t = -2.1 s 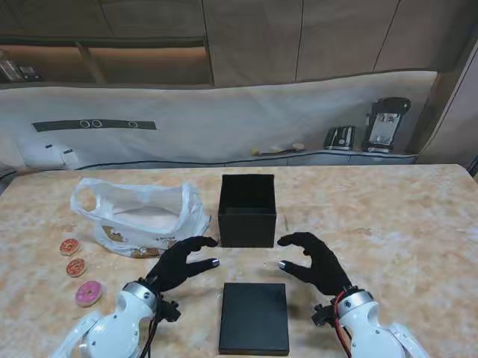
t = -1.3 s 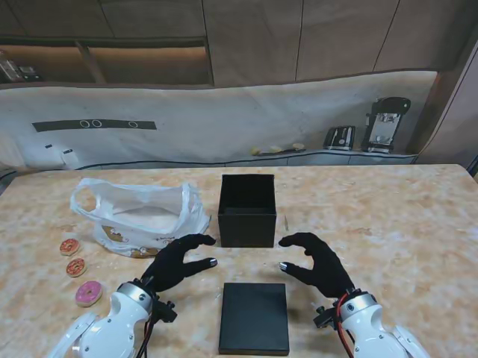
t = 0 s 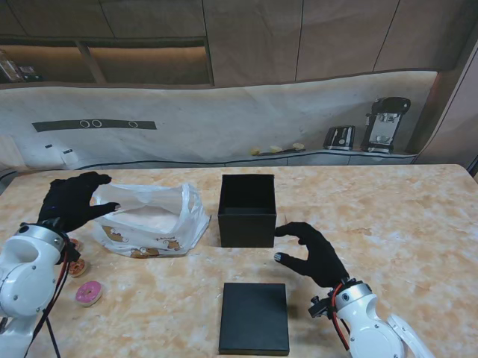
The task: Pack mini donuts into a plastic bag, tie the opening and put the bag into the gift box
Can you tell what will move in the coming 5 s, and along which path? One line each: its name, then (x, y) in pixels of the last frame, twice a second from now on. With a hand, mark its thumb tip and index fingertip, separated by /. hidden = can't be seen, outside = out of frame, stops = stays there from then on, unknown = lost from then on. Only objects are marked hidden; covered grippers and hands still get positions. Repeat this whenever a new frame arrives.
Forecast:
white plastic bag with bear print: (146, 219) (146, 219) (146, 219) (149, 219) (151, 219) (147, 218) (136, 217) (122, 217) (118, 225) (145, 227) (190, 232)
left hand: (119, 207)/(111, 180) (94, 203)/(72, 176) (97, 201)/(70, 183) (105, 210)/(80, 191) (103, 217)/(87, 199) (96, 211)/(89, 198) (84, 197)/(82, 188) (69, 183)/(67, 175) (71, 177)/(69, 162) (102, 174)/(102, 158) (147, 181)/(149, 164)
right hand: (275, 257)/(275, 233) (277, 258)/(276, 234) (275, 258)/(275, 234) (277, 259)/(276, 235) (279, 259)/(278, 236) (279, 259)/(277, 237) (280, 259)/(279, 237) (285, 258)/(283, 236) (292, 257)/(291, 233) (301, 257)/(300, 232) (302, 267)/(298, 235)

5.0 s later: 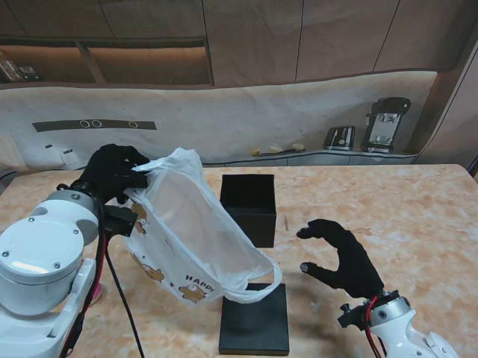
white plastic bag with bear print: (190, 232) (200, 239) (201, 240) (199, 241) (198, 237) (224, 250) (248, 262) (255, 265) stops
left hand: (147, 181)/(149, 164) (158, 182)/(160, 167) (160, 185)/(162, 170) (157, 187)/(159, 171) (144, 194)/(145, 178) (165, 224)/(166, 210) (187, 253)/(187, 241) (203, 271)/(200, 256) (208, 273)/(199, 246) (204, 270)/(192, 241) (197, 264)/(183, 234)
right hand: (302, 267)/(298, 235) (292, 300)/(277, 256) (282, 317)/(259, 284) (280, 318)/(254, 297) (282, 273)/(284, 260) (298, 250)/(301, 237) (311, 231)/(314, 219) (311, 228)/(314, 217) (311, 232)/(314, 221) (315, 231)/(318, 220) (318, 229)/(321, 219)

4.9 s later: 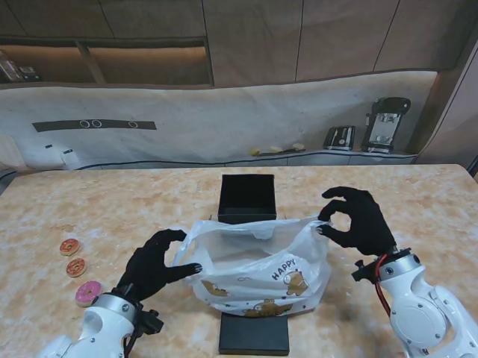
pink frosted mini donut: (89, 294) (89, 294) (89, 294) (89, 294) (89, 294) (89, 294) (89, 294) (92, 290) (97, 279) (102, 268) (114, 254)
left hand: (200, 268)/(186, 237) (176, 252)/(164, 224) (122, 261)/(112, 233) (103, 277)/(85, 248) (103, 284)/(79, 259) (105, 287)/(78, 266) (108, 290)/(83, 274) (109, 293)/(85, 278) (110, 286)/(91, 268) (111, 278)/(97, 258) (121, 266)/(112, 244)
right hand: (317, 229)/(320, 219) (319, 231)/(322, 220) (318, 232)/(321, 221) (314, 234)/(317, 223) (313, 234)/(316, 223) (311, 234)/(314, 224) (311, 234)/(314, 223) (310, 234)/(313, 223) (308, 235)/(311, 225) stops

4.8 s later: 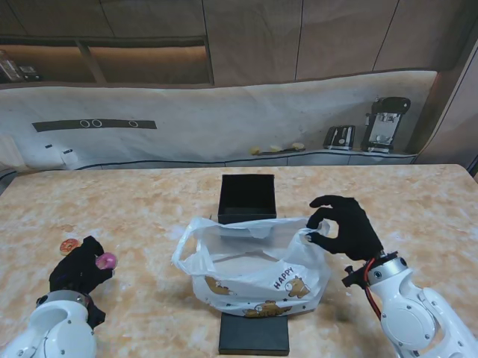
pink frosted mini donut: (105, 262) (128, 242) (168, 230) (218, 223) (239, 236) (246, 244) (243, 242) (243, 254) (243, 258) stops
left hand: (111, 274)/(101, 252) (136, 253)/(129, 231) (174, 242)/(171, 219) (222, 236)/(223, 211) (241, 249)/(246, 225) (244, 256)/(256, 234) (240, 254)/(255, 233) (231, 252)/(247, 227) (185, 233)/(193, 204) (126, 236)/(129, 207) (102, 245)/(92, 216)

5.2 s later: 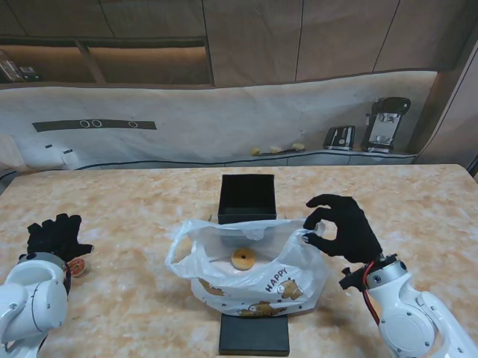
red-orange glazed mini donut: (76, 268) (76, 268) hidden hidden hidden hidden hidden hidden hidden (150, 204) (201, 205)
left hand: (93, 248)/(78, 219) (91, 260)/(72, 234) (93, 269)/(75, 245) (95, 270)/(77, 248) (93, 271)/(78, 251) (87, 272)/(78, 254) (87, 273)/(78, 255) (109, 253)/(102, 236) (131, 233)/(126, 216) (153, 213)/(150, 196) (202, 215)/(201, 198)

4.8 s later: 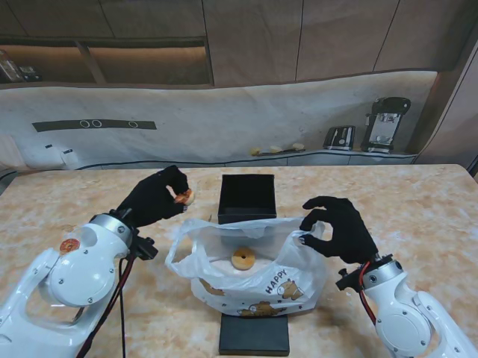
red-orange glazed mini donut: (184, 198) (229, 218) (238, 245) (237, 259) (236, 270) stops
left hand: (186, 207)/(184, 190) (227, 227)/(229, 210) (236, 256)/(239, 236) (227, 246)/(232, 224) (209, 233)/(214, 208) (161, 213)/(164, 188) (120, 225)/(119, 197) (97, 243)/(88, 214) (89, 251)/(75, 224) (86, 254)/(72, 229) (83, 255)/(72, 232)

